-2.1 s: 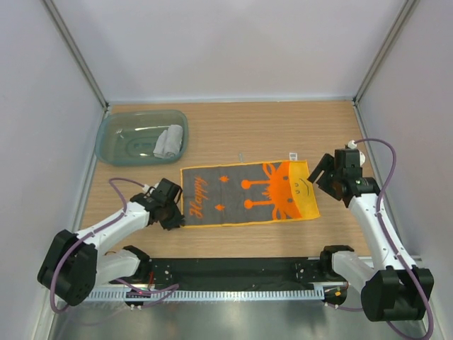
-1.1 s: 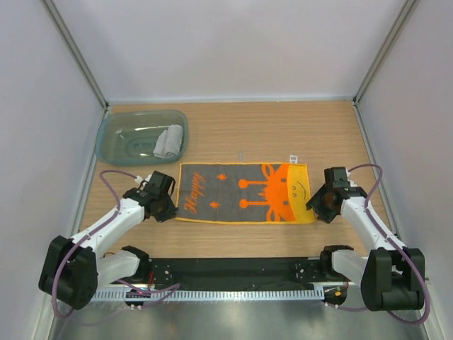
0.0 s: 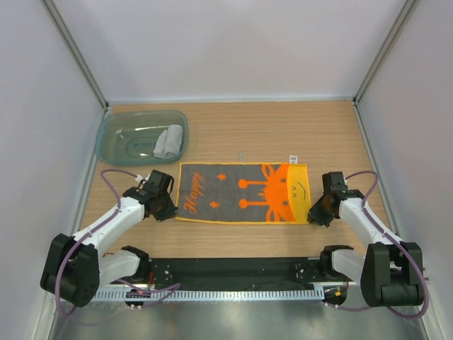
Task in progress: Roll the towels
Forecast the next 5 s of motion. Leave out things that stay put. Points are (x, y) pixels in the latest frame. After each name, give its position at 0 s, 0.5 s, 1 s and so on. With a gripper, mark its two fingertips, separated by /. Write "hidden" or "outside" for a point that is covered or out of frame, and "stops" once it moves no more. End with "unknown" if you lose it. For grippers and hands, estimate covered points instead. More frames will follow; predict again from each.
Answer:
robot's left gripper: (173, 215)/(173, 215) (175, 213)/(175, 213) (172, 215)/(172, 215) (171, 218)/(172, 218) (172, 196)/(172, 196) (169, 183)/(169, 183) (171, 179)/(171, 179) (166, 175)/(175, 170) (177, 183)/(182, 180) (193, 201)/(196, 200) (187, 201)/(189, 200)
robot's right gripper: (309, 220)/(310, 221) (309, 218)/(309, 218) (309, 215)/(309, 215) (309, 214)/(309, 214) (304, 186)/(304, 186) (301, 171)/(301, 171) (299, 170)/(299, 170) (293, 153)/(306, 162) (266, 166)/(266, 166) (237, 192)/(237, 192) (245, 198)/(245, 198)

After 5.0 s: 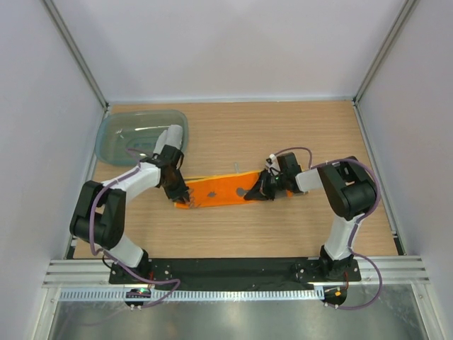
orange and grey giraffe towel: (239, 188) (242, 189) (246, 189) (252, 188) stops
robot's left gripper: (186, 201)/(189, 200) (182, 203)/(184, 201) (172, 200)/(174, 198) (167, 196)/(169, 195) (177, 190)/(182, 188) (172, 198)/(177, 198) stops
robot's right gripper: (246, 198)/(246, 198) (252, 199)/(252, 199) (263, 196)/(263, 196) (274, 187)/(279, 192) (302, 184)/(309, 190) (314, 195)/(316, 197) (311, 189)/(312, 189) (308, 189)/(308, 189) (314, 175)/(321, 183) (317, 191)/(322, 199) (320, 187)/(323, 191)

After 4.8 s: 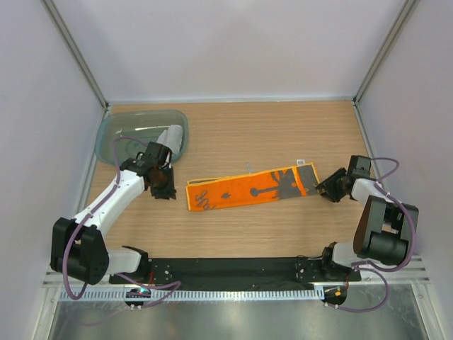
orange and grey giraffe towel: (252, 188) (252, 188) (254, 189) (242, 189) (229, 189) (225, 192) (224, 194) stops
robot's left gripper: (171, 198)/(175, 197) (170, 198)/(174, 197) (170, 198)/(174, 197) (169, 196)/(174, 196) (169, 196)/(173, 195) (168, 196)/(173, 195) (168, 196)/(172, 195) (169, 198)/(174, 197) (181, 200)/(184, 199) (187, 200)/(190, 199) (187, 175)/(190, 174)
robot's right gripper: (318, 188)/(323, 194) (320, 190)/(320, 190) (323, 177)/(323, 177) (272, 153)/(272, 154) (223, 162)/(223, 162) (202, 176)/(202, 176) (186, 210)/(199, 209) (194, 185)/(211, 185) (222, 200)/(233, 201) (223, 205)/(231, 206) (221, 206)/(228, 207)

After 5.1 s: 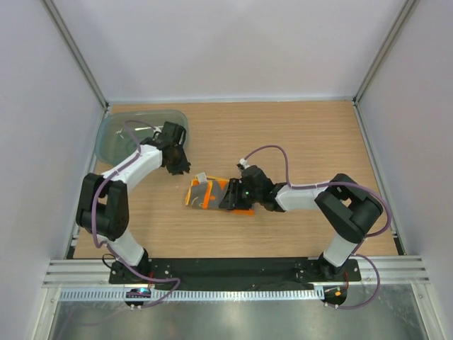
robot's left gripper: (184, 173)/(188, 171) (178, 169)/(186, 165) (190, 187)/(202, 181) (195, 188)/(203, 183) (204, 177)/(205, 176) (181, 176)/(189, 174) (184, 193)/(197, 188) (204, 190)/(207, 189) (208, 176)/(210, 176) (174, 184)/(183, 181) (199, 190)/(206, 189)
robot's right gripper: (220, 206)/(228, 207) (220, 203)/(228, 204) (224, 204)/(233, 204) (225, 206)/(234, 206) (227, 208)/(236, 208) (226, 208)/(235, 209) (210, 190)/(218, 190) (223, 209)/(231, 209) (223, 208)/(230, 208) (223, 208)/(231, 209) (220, 205)/(224, 205)

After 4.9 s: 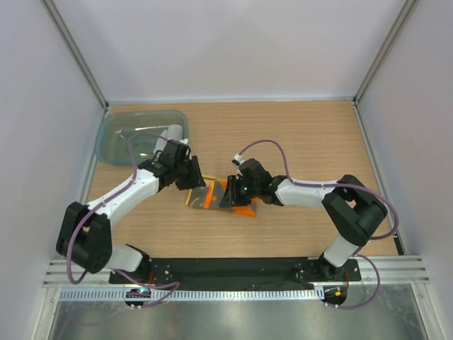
orange and grey giraffe towel: (222, 196) (221, 194) (218, 192) (216, 189) (212, 188) (210, 187) (209, 187) (210, 190) (204, 196) (204, 204) (206, 210)
robot's left gripper: (197, 186)/(205, 184) (201, 191)/(209, 188) (193, 184)/(206, 180) (191, 183)/(206, 182) (222, 199)/(232, 201) (231, 201)/(239, 204) (231, 207)/(241, 212) (237, 207)/(240, 209) (234, 215)/(234, 215) (225, 224)/(225, 224) (224, 231)/(224, 231)
robot's right gripper: (221, 205)/(225, 205) (227, 216)/(230, 217) (233, 232)/(236, 232) (237, 216)/(250, 217) (241, 192)/(253, 196) (241, 188)/(245, 190) (240, 189)/(241, 189) (238, 188)/(239, 188) (237, 193)/(238, 193) (236, 200)/(240, 201) (261, 190)/(269, 192)

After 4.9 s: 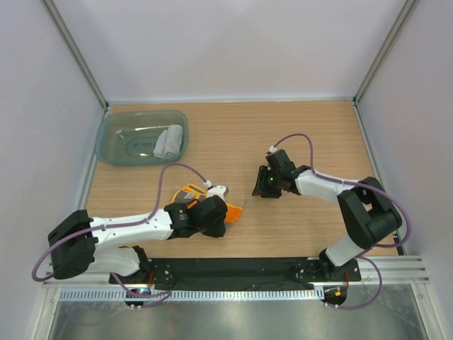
orange and grey giraffe towel: (206, 209) (202, 212) (194, 211) (191, 211) (191, 211) (188, 211) (185, 211) (185, 210) (186, 210) (187, 209) (188, 207)
robot's left gripper: (224, 230)/(224, 230) (214, 235)/(214, 235) (206, 228)/(206, 228) (201, 235)/(201, 235) (202, 234)/(202, 234) (202, 234)/(202, 234) (199, 233)/(199, 233) (200, 232)/(200, 232) (200, 232)/(200, 232) (199, 231)/(200, 230) (187, 218)/(191, 217)
robot's right gripper: (254, 193)/(262, 195) (257, 189)/(264, 189) (235, 209)/(238, 208) (221, 220)/(223, 220) (207, 228)/(209, 227) (210, 222)/(211, 221) (215, 213)/(216, 213) (207, 221)/(208, 221) (204, 213)/(205, 213) (205, 209)/(206, 209) (204, 208)/(205, 208)

